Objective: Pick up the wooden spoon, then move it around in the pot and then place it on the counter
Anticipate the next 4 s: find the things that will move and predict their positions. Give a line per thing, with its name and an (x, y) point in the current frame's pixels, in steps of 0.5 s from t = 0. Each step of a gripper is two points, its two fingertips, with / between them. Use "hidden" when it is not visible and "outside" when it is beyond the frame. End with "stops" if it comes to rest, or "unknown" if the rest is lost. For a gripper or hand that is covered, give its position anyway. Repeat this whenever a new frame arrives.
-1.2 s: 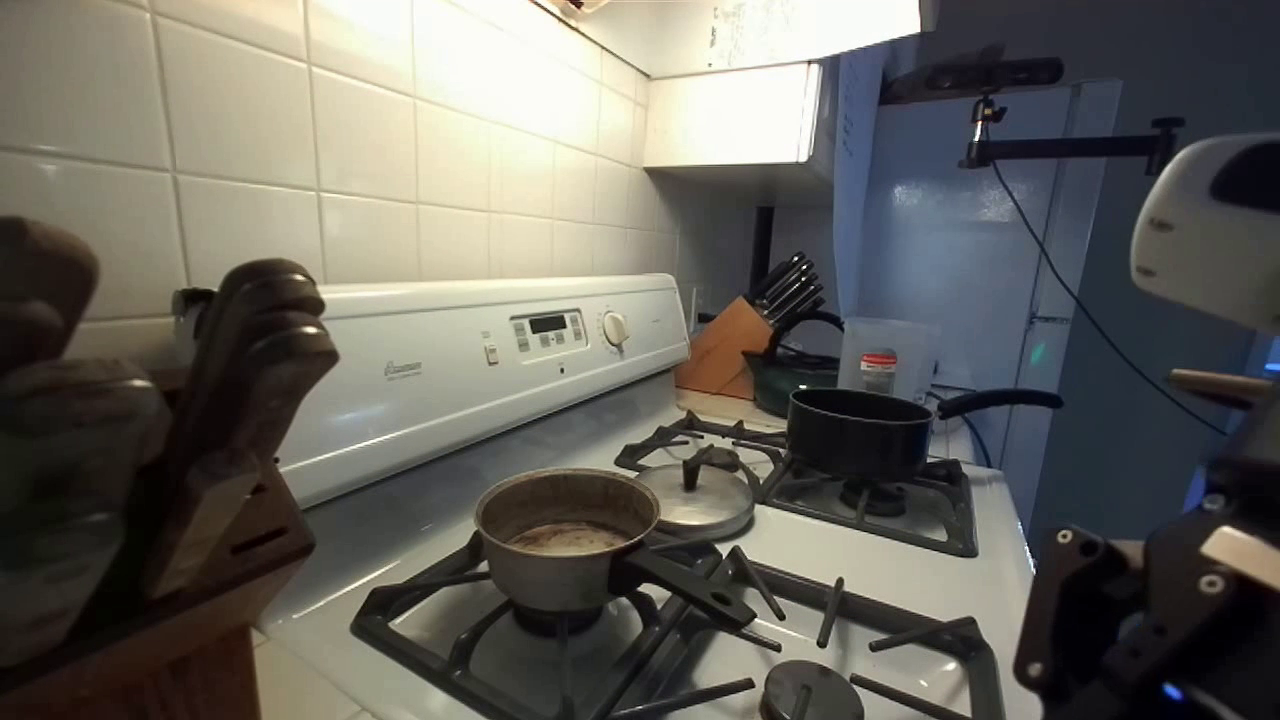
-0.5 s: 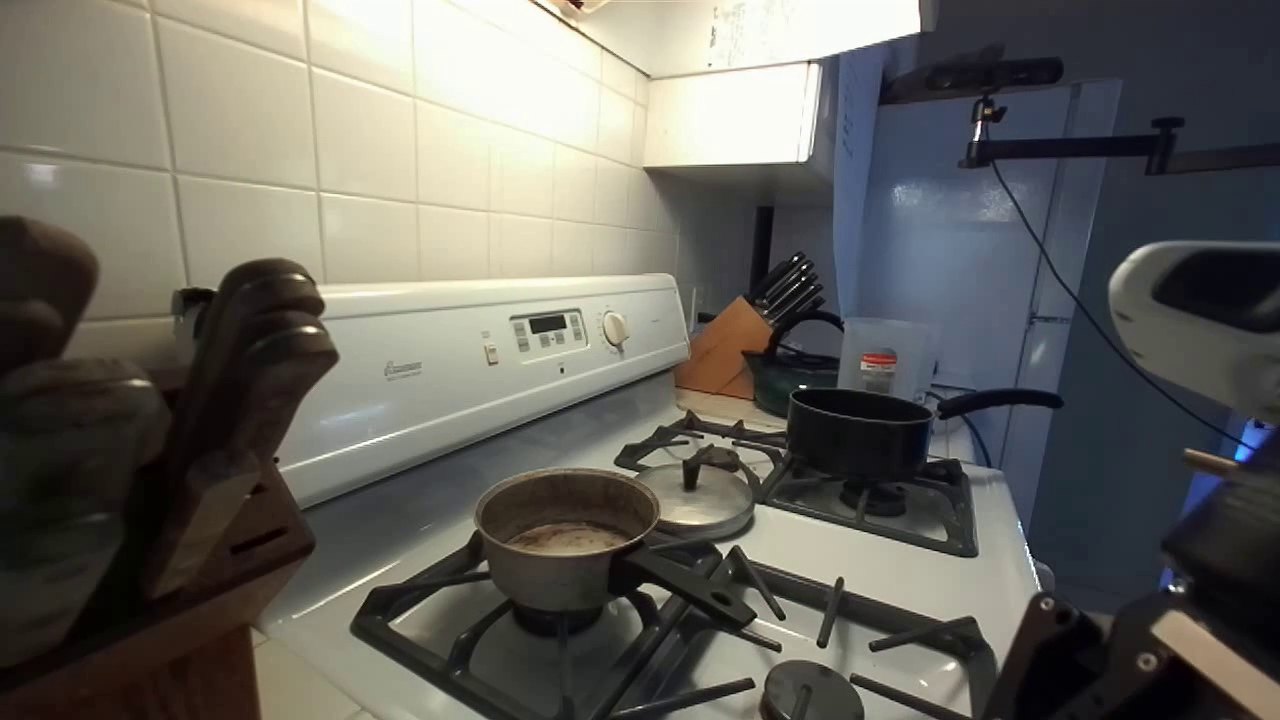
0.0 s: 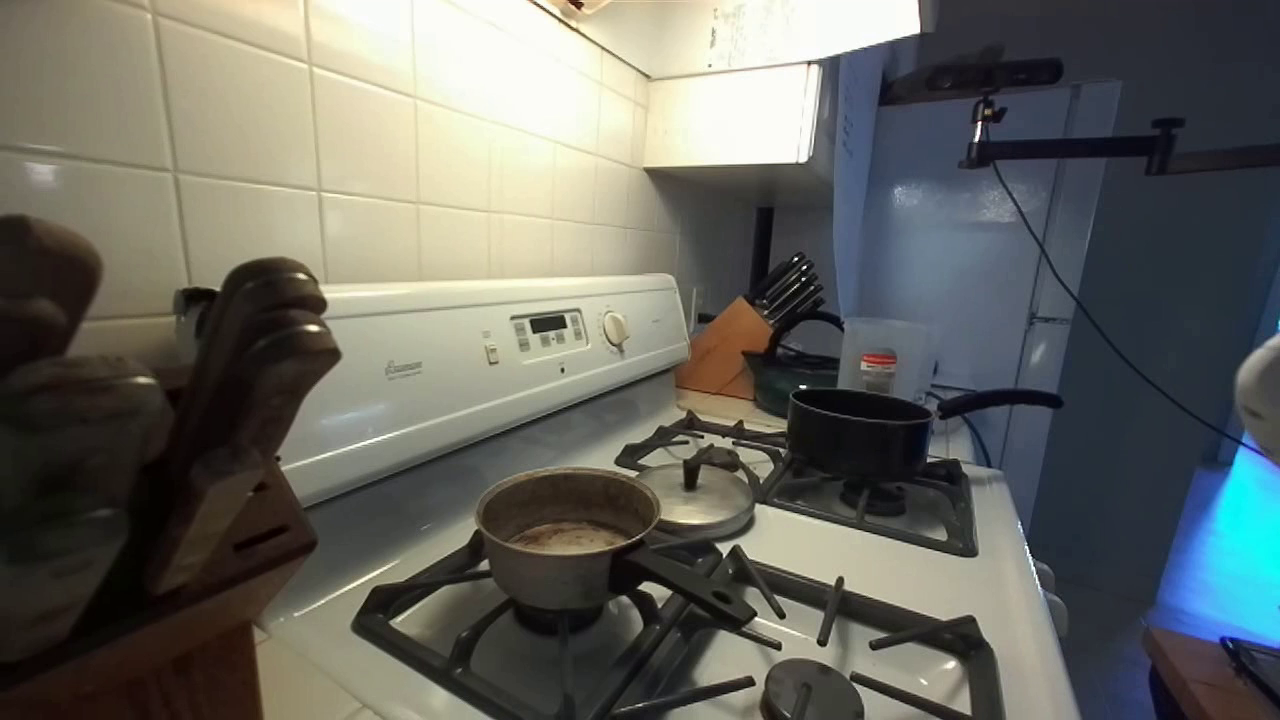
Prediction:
gripper: outside outside outside outside outside outside outside (739, 674)/outside (799, 599)/(779, 707)

